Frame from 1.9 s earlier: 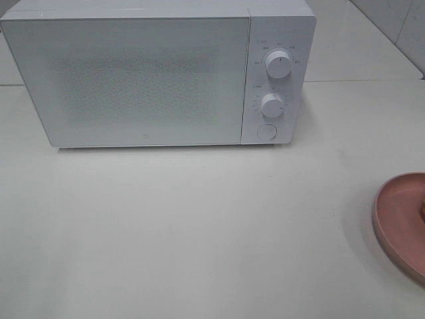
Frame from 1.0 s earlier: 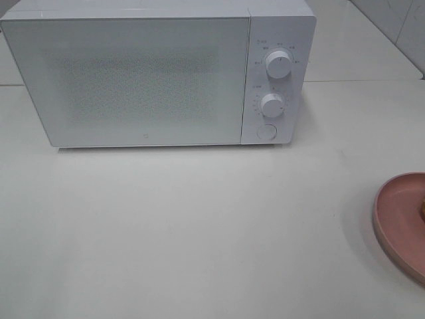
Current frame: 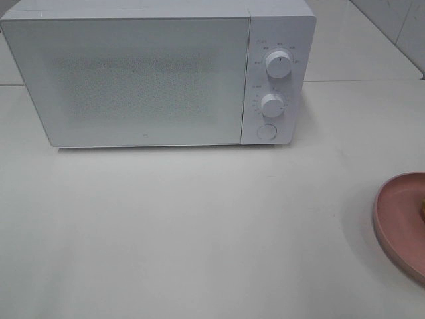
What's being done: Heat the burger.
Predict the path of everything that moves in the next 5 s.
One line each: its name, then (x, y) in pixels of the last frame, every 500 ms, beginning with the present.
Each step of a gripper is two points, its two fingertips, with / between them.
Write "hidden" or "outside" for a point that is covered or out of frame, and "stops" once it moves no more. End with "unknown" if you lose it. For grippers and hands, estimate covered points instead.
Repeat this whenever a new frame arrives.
black robot gripper: outside outside outside outside outside (301, 135)/(307, 136) (305, 141)/(311, 143) (311, 140)/(316, 144) (317, 130)/(320, 136) (318, 132)/(320, 139) (313, 147)/(314, 153)

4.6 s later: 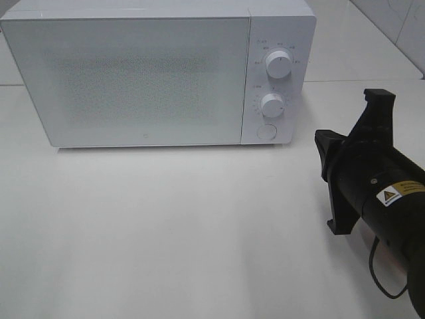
black robot gripper: (318, 133)/(319, 140) (312, 151)/(313, 157) (305, 168)/(307, 174) (297, 173)/(298, 179) (285, 160)/(287, 166) (274, 147)/(275, 152) (266, 137)/(267, 142) (272, 130)/(273, 135) (266, 129)/(267, 134) (260, 129)/(262, 134) (261, 128)/(262, 133)

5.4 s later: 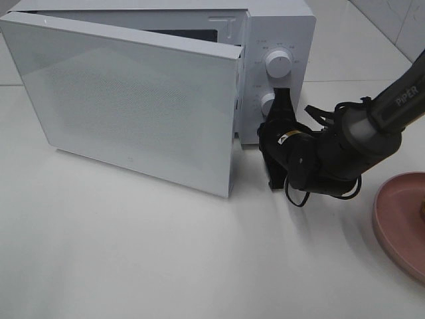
white microwave door: (129, 102) (96, 127) (63, 151) (44, 166) stops
black robot gripper: (261, 128)/(262, 133) (262, 127)/(263, 132) (263, 127)/(264, 132) (261, 131)/(263, 136) (258, 144)/(261, 148) (254, 156)/(259, 160) (264, 181)/(271, 184) (304, 220)/(315, 220) (320, 229)/(344, 228) (363, 224)/(393, 220) (386, 226)/(424, 218)

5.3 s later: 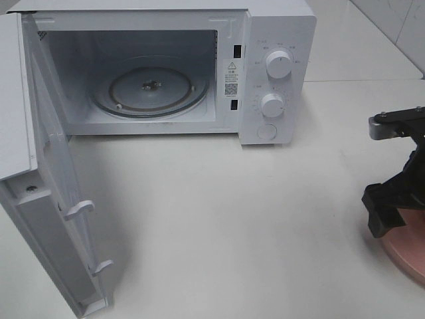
pink plate: (424, 231) (424, 231) (424, 231) (424, 231) (424, 231) (424, 229) (424, 221) (424, 208) (424, 206) (424, 215) (422, 228)
black robot gripper: (377, 235)/(424, 226) (361, 245)/(421, 232) (360, 247)/(410, 237) (371, 243)/(397, 235) (380, 242)/(394, 236) (384, 246)/(396, 238) (389, 243)/(400, 235) (406, 234)/(415, 226) (410, 240)/(417, 231) (405, 260)/(412, 250) (392, 278)/(398, 267)

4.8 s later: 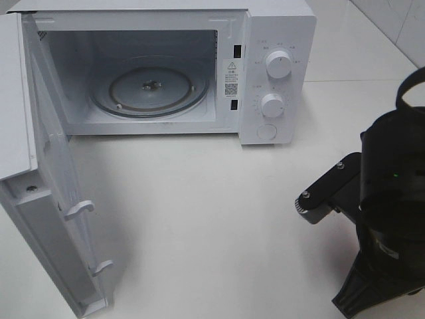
pink plate: (424, 225) (407, 218) (368, 197) (326, 183) (283, 169) (249, 165) (232, 168) (229, 169) (218, 158) (201, 137) (178, 126)
burger: hidden hidden (362, 154) (313, 145) (265, 135) (226, 134) (205, 139) (203, 142) (194, 132) (177, 112) (154, 103)
black robot gripper: (400, 277)/(407, 266) (380, 265)/(385, 254) (359, 239)/(362, 228) (333, 222)/(335, 211) (307, 205)/(309, 194) (289, 198)/(290, 187) (280, 194)/(282, 184) (281, 190)/(283, 180) (270, 179)/(272, 169) (247, 157)/(249, 148) (219, 146)/(221, 137)

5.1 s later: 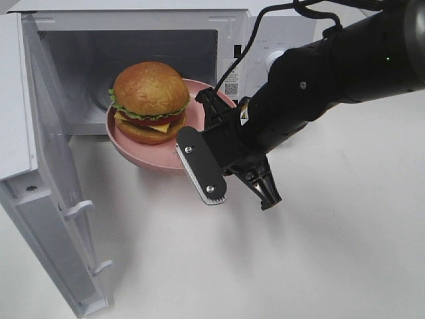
pink plate: (173, 125) (164, 116) (156, 108) (150, 102) (153, 93) (155, 87) (155, 84) (154, 86) stops
burger: (149, 102) (143, 91) (138, 81) (135, 76) (138, 69) (140, 63) (140, 60) (138, 62) stops
black robot gripper: (214, 146)/(216, 136) (198, 138)/(200, 128) (184, 130)/(185, 121) (173, 125)/(175, 116) (170, 117)/(171, 109) (168, 111)/(170, 102) (167, 109)/(168, 99) (165, 114)/(166, 98) (164, 118)/(164, 97) (165, 124)/(165, 95) (167, 130)/(167, 93)

